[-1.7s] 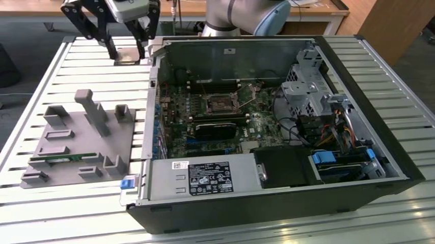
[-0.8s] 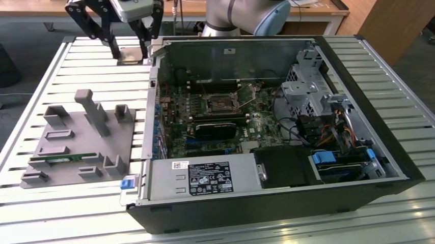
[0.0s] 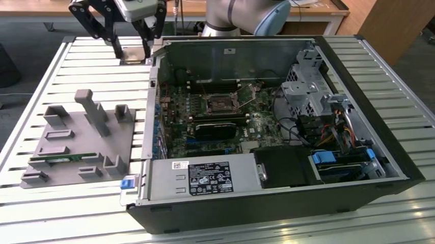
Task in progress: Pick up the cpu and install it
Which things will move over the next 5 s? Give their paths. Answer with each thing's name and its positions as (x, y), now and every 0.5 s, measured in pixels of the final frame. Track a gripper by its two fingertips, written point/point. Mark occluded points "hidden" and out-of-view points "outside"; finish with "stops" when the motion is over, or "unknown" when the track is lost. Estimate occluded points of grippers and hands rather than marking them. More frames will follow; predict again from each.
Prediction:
square silver CPU: (133, 56) (135, 55) (136, 55) (138, 55) (139, 54) (141, 54) (143, 54) (144, 54) (146, 54) stops
gripper: (148, 59)/(123, 60) (149, 59)/(125, 59) (151, 59)/(127, 59) (152, 59)/(128, 59) (154, 59)/(130, 59) (156, 58)/(132, 58) (157, 58)/(133, 58) (159, 58)/(135, 58) (160, 57)/(136, 58) stops

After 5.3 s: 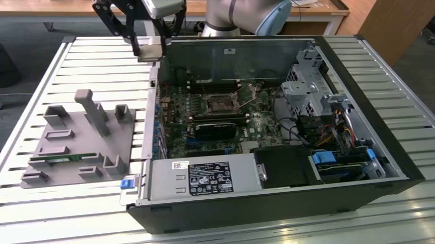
square silver CPU: (150, 53) (151, 53) (153, 53) (155, 52) (156, 52) (159, 52) (161, 52) (164, 51) (167, 51) (170, 50) (174, 50)
gripper: (164, 57)/(141, 57) (166, 57)/(142, 57) (167, 56)/(144, 57) (169, 56)/(145, 56) (170, 56)/(147, 56) (172, 56)/(148, 56) (173, 56)/(150, 56) (176, 55)/(152, 55) (180, 55)/(157, 55) (183, 55)/(160, 55) (186, 54)/(163, 54)

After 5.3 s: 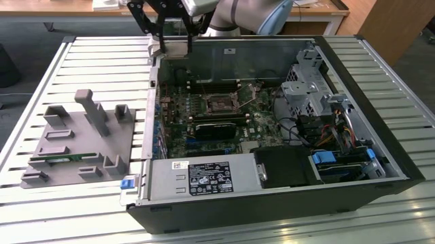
square silver CPU: (176, 49) (180, 48) (187, 47) (194, 45) (203, 44) (209, 44) (213, 43) (218, 42) (221, 41) stops
gripper: (189, 54)/(166, 54) (193, 53)/(171, 53) (197, 50)/(175, 51) (205, 50)/(184, 50) (214, 48)/(193, 48) (222, 47)/(201, 47) (225, 46)/(205, 46) (229, 44)/(209, 44) (232, 45)/(212, 45) stops

